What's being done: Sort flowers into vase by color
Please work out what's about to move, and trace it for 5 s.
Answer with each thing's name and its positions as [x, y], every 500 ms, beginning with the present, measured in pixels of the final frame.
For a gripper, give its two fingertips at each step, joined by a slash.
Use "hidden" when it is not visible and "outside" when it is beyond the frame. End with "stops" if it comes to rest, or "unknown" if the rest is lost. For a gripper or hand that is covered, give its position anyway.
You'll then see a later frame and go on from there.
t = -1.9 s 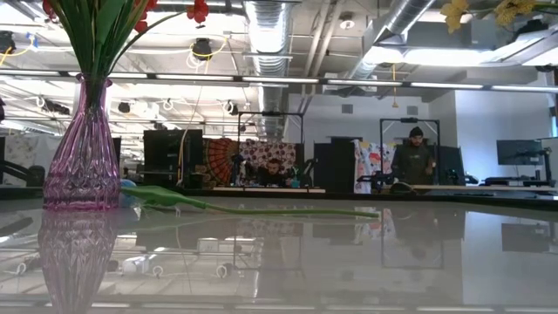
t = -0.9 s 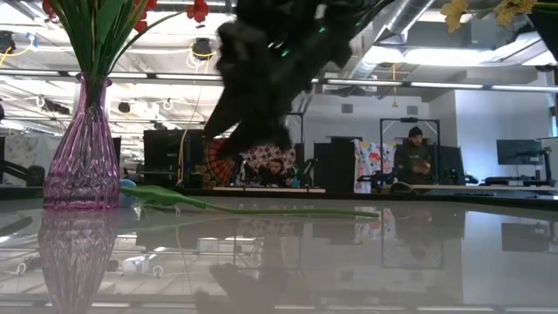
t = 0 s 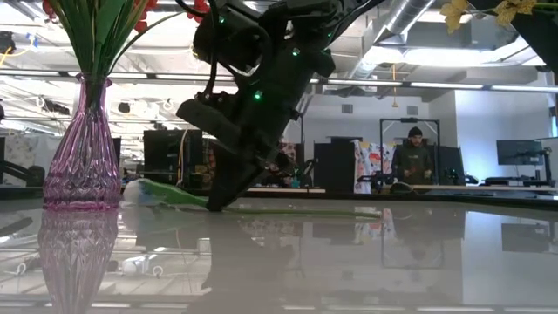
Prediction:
blue tulip with green stem: [230, 206] [298, 70] hidden hidden hidden hidden hidden hidden hidden hidden hidden
robot's right gripper: [228, 231]/[229, 231] [281, 83]/[282, 83] outside outside outside outside outside outside outside outside outside

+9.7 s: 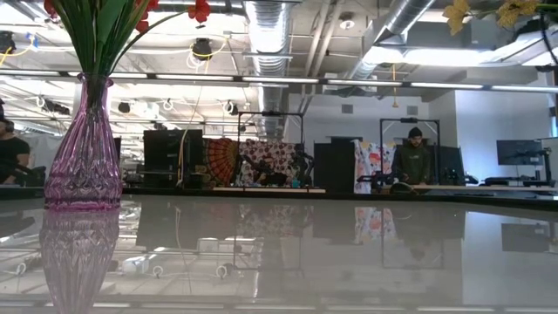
robot's left gripper: outside outside outside [147, 18]/[151, 13] [154, 81]/[159, 78] [161, 109]/[163, 104] [157, 114]/[158, 108] [156, 119]/[157, 112] stops
robot's right gripper: outside outside outside [371, 37]/[371, 37] [368, 41]/[368, 41] [399, 70]/[399, 70] [424, 84]/[424, 84] [425, 101]/[425, 104] stops

